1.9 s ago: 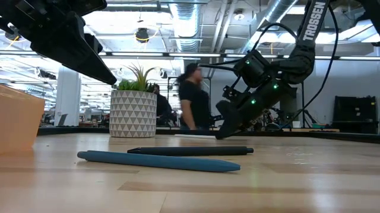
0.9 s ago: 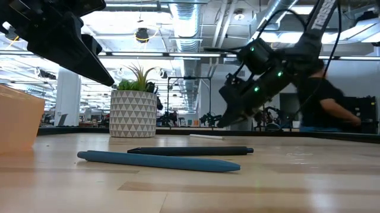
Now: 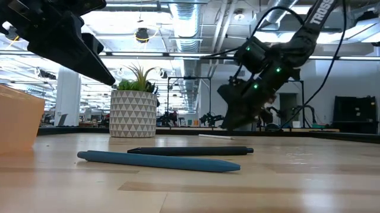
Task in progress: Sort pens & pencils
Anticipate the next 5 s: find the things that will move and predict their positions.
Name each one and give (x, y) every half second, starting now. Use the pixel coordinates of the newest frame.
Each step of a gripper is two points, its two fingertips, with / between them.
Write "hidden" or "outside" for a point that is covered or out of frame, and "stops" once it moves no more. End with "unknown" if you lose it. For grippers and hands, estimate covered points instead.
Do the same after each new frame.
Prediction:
white pen: (216, 137) (216, 137) (216, 137) (216, 137) (212, 137) (210, 137) stops
robot's right gripper: (223, 126)/(228, 128) (220, 132)/(230, 133) (221, 142)/(230, 142) (223, 143)/(230, 142) (225, 143)/(229, 142) (225, 142)/(226, 142) (228, 118)/(228, 118) (220, 124)/(226, 125) (219, 128)/(230, 129) (208, 141)/(217, 141) (209, 144)/(217, 144)

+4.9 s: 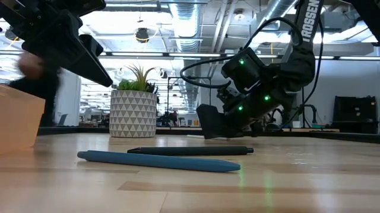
robot's left gripper: (111, 83)/(105, 80) (111, 83)/(105, 80) (110, 84)/(104, 81) (109, 85)/(103, 81) (110, 84)/(104, 80) (110, 84)/(104, 80) (117, 80)/(115, 77) (125, 70)/(124, 65) (154, 72)/(156, 69) (175, 104)/(180, 104) (195, 117)/(201, 118)
robot's right gripper: (208, 144)/(216, 144) (213, 144)/(215, 144) (212, 142)/(214, 142) (214, 114)/(214, 114) (223, 99)/(224, 100) (220, 98)/(222, 99) (219, 98)/(222, 99) (216, 96)/(218, 98) (224, 108)/(225, 110) (220, 104)/(221, 105) (225, 53)/(227, 55)

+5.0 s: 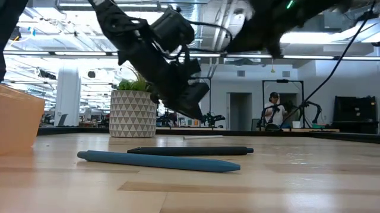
robot's left gripper: (195, 117)/(201, 118) (192, 122)/(198, 123) (189, 124)/(195, 125) (186, 127)/(193, 128) (185, 130)/(191, 131) (187, 129)/(193, 130) (188, 128)/(194, 129) (191, 144)/(197, 146) (190, 147)/(197, 149) (191, 150)/(198, 152) (191, 150)/(199, 153)
robot's right gripper: (225, 53)/(227, 55) (253, 18)/(255, 22) outside/(274, 3) (269, 2)/(270, 6) (268, 2)/(270, 6) (268, 2)/(270, 6) (268, 2)/(270, 6) (268, 3)/(270, 7) (271, 1)/(272, 5) stops

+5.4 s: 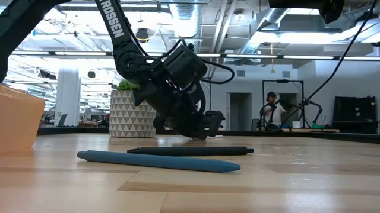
white pen: (207, 137) (210, 137) (213, 138) (216, 136) (220, 132) (221, 123) (210, 92) (199, 62) (172, 20) hidden hidden
robot's left gripper: (194, 151)/(199, 152) (197, 151)/(198, 151) (199, 148)/(200, 148) (206, 142)/(207, 143) (211, 140)/(211, 140) (212, 126)/(212, 126) (213, 90)/(213, 90) (199, 64)/(199, 64) (148, 13)/(148, 13) outside outside
robot's right gripper: (270, 0)/(272, 5) (270, 0)/(272, 5) (270, 1)/(272, 5) (271, 1)/(272, 6) (271, 1)/(272, 5) outside outside outside outside outside outside

